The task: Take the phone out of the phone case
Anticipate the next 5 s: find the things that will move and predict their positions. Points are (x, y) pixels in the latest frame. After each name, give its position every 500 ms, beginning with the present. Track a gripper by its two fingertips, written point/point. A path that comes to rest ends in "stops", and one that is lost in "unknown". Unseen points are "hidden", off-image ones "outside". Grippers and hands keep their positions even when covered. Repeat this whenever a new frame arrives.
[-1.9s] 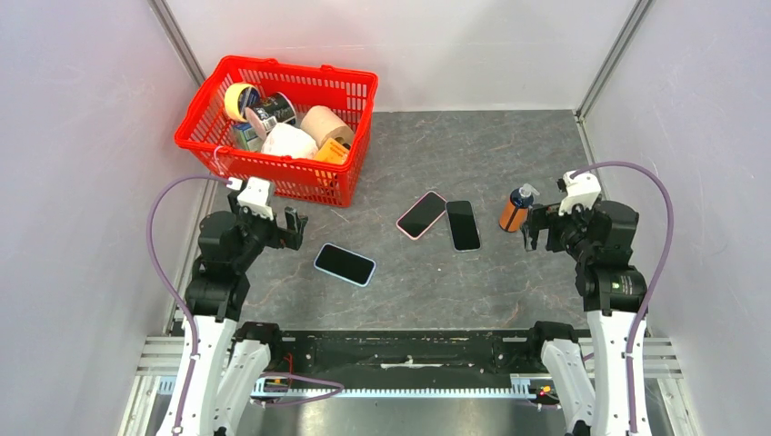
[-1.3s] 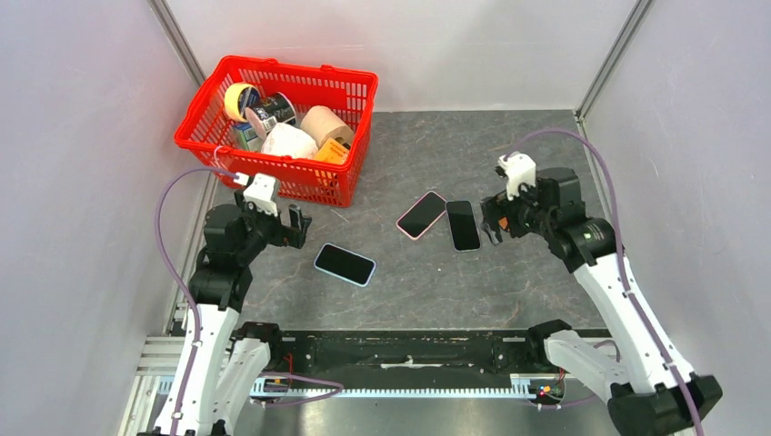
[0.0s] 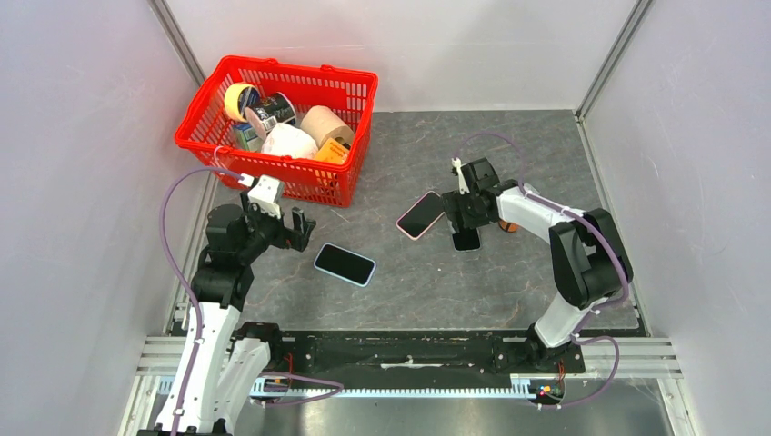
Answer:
black phone in clear case: (463, 225) (463, 225) (463, 225) (463, 225) (463, 225) (464, 226) (454, 224) (429, 206) (425, 205) stops
robot's left gripper: (281, 209)/(313, 220) (282, 209)/(313, 221) (282, 209)/(314, 220) (282, 209)/(314, 220) (281, 209)/(313, 220) (281, 209)/(313, 220) (289, 206)/(319, 219) (336, 173)/(360, 189) (374, 180)/(393, 189) (389, 191)/(403, 195) (407, 195)/(409, 195)
robot's right gripper: (454, 230)/(483, 221) (450, 232)/(479, 225) (449, 232)/(478, 226) (451, 230)/(479, 224) (454, 230)/(477, 225) (455, 231)/(479, 225) (444, 230)/(467, 220) (419, 214)/(437, 193) (409, 221)/(424, 195) stops

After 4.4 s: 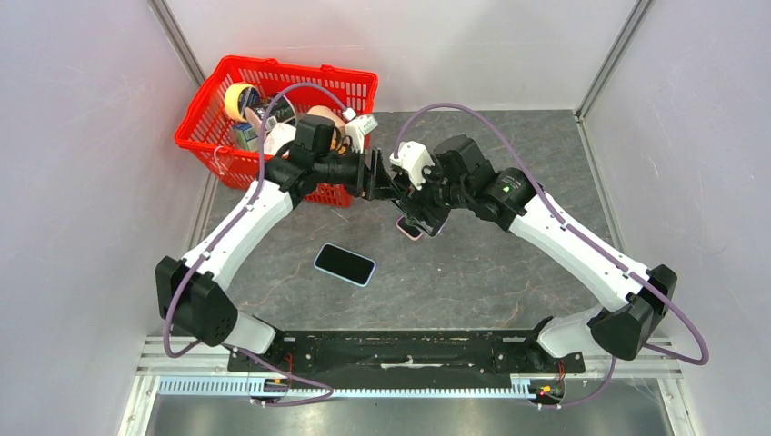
black phone in clear case: (422, 205) (420, 204) (418, 204) (417, 199) (411, 189) (399, 182) (390, 182) (388, 195) (387, 202) (390, 207) (392, 211)
robot's left gripper: (387, 191)/(402, 195) (406, 195)/(409, 196) (407, 194)/(408, 194) (407, 187)/(407, 187) (401, 177)/(402, 177) (385, 165)/(386, 165) (377, 173)/(378, 173) (373, 193)/(374, 194) (376, 193)/(376, 194) (379, 197)/(379, 198) (379, 190)/(382, 201)
robot's right gripper: (410, 218)/(425, 191) (410, 219)/(425, 193) (411, 216)/(427, 190) (411, 209)/(428, 183) (409, 200)/(427, 174) (430, 189)/(458, 162) (435, 182)/(459, 158) (416, 207)/(425, 187) (406, 215)/(408, 205) (404, 221)/(404, 216) (404, 224)/(404, 223)

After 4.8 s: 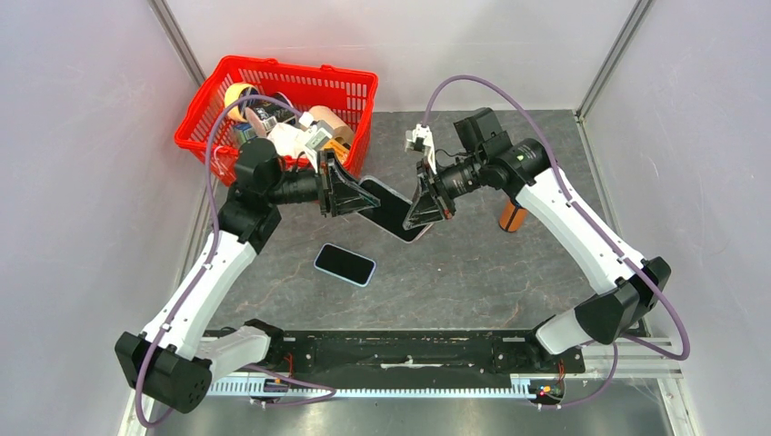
black phone in clear case: (392, 210) (392, 213) (392, 216) (398, 223) (404, 228) (410, 229) (411, 227) (405, 222) (406, 214) (412, 202) (410, 204)
robot's left gripper: (378, 195)/(380, 201) (383, 183)/(386, 190) (385, 186)/(386, 188) (389, 196)/(390, 197) (394, 210)/(394, 209) (399, 212)/(400, 209) (401, 213)/(401, 210) (405, 211)/(405, 211) (383, 192)/(387, 189) (360, 198)/(366, 220) (376, 208)/(380, 224)
robot's right gripper: (404, 223)/(404, 222) (407, 225)/(407, 223) (408, 226)/(408, 225) (414, 231)/(414, 229) (424, 237)/(424, 235) (431, 235)/(431, 233) (433, 234)/(433, 232) (424, 227)/(425, 225) (429, 220)/(430, 218) stops

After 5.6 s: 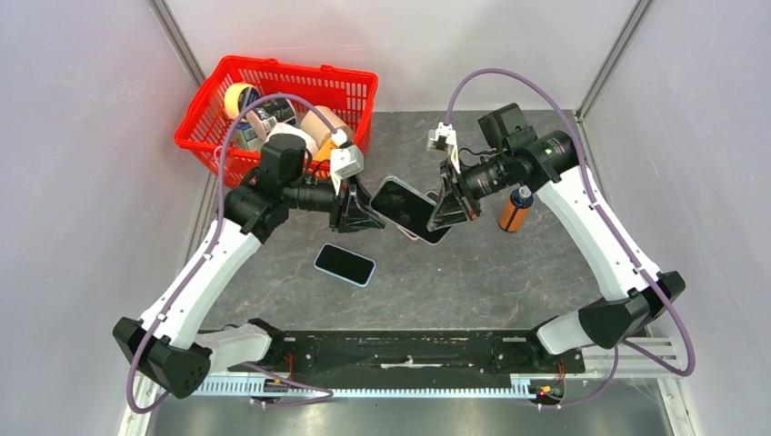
black phone in clear case: (410, 210) (409, 212) (409, 215) (410, 220) (411, 225) (408, 229) (405, 233) (406, 235) (407, 236) stops
robot's left gripper: (385, 212)/(386, 223) (390, 212)/(390, 225) (390, 215)/(389, 231) (386, 231)/(386, 232) (385, 236)/(385, 238) (379, 239)/(379, 243) (376, 239)/(374, 244) (372, 239)/(371, 242) (370, 236)/(369, 236) (356, 223)/(355, 250) (384, 192)/(389, 211)
robot's right gripper: (428, 224)/(428, 223) (427, 226)/(427, 225) (427, 227)/(427, 226) (427, 229)/(427, 227) (428, 234)/(428, 232) (424, 238)/(424, 237) (422, 241)/(422, 240) (422, 247)/(422, 245) (422, 248)/(422, 246) (431, 242)/(431, 240) (430, 243)/(430, 241)

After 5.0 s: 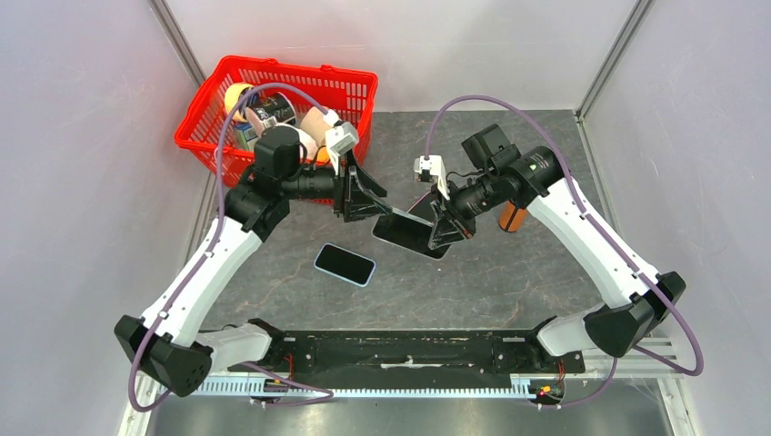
black phone in clear case: (412, 232) (412, 235) (413, 238) (417, 238) (426, 236) (430, 234) (433, 235) (430, 232) (425, 232) (422, 229) (417, 231)
robot's left gripper: (388, 193)/(392, 209) (396, 204)/(398, 210) (400, 210)/(400, 210) (405, 215)/(405, 215) (410, 213)/(410, 213) (414, 211)/(414, 211) (417, 214)/(417, 213) (415, 209)/(417, 208) (396, 207)/(403, 212) (373, 214)/(374, 243) (386, 230)/(386, 248)
robot's right gripper: (430, 243)/(430, 241) (429, 242)/(429, 240) (429, 244)/(429, 242) (437, 247)/(437, 245) (444, 241)/(445, 239) (448, 238)/(449, 236) (451, 240)/(452, 238) (450, 237)/(450, 235) (443, 239)/(444, 237) (439, 239)/(440, 238) (435, 242)/(435, 240)

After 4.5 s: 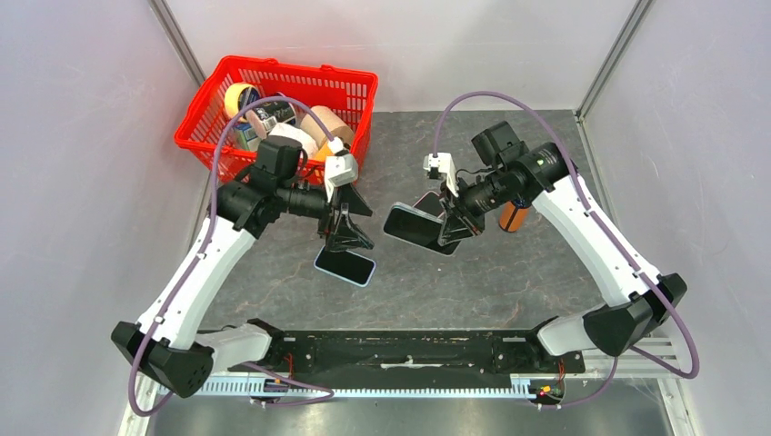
robot's left gripper: (373, 214)/(374, 243) (387, 230)/(386, 248) (389, 243)/(388, 247) (393, 246)/(392, 249) (392, 253)/(391, 256) (387, 251)/(387, 254) (387, 249)/(386, 252) (395, 235)/(391, 258) (395, 239)/(392, 256) (394, 244)/(392, 254) (392, 247)/(390, 253)

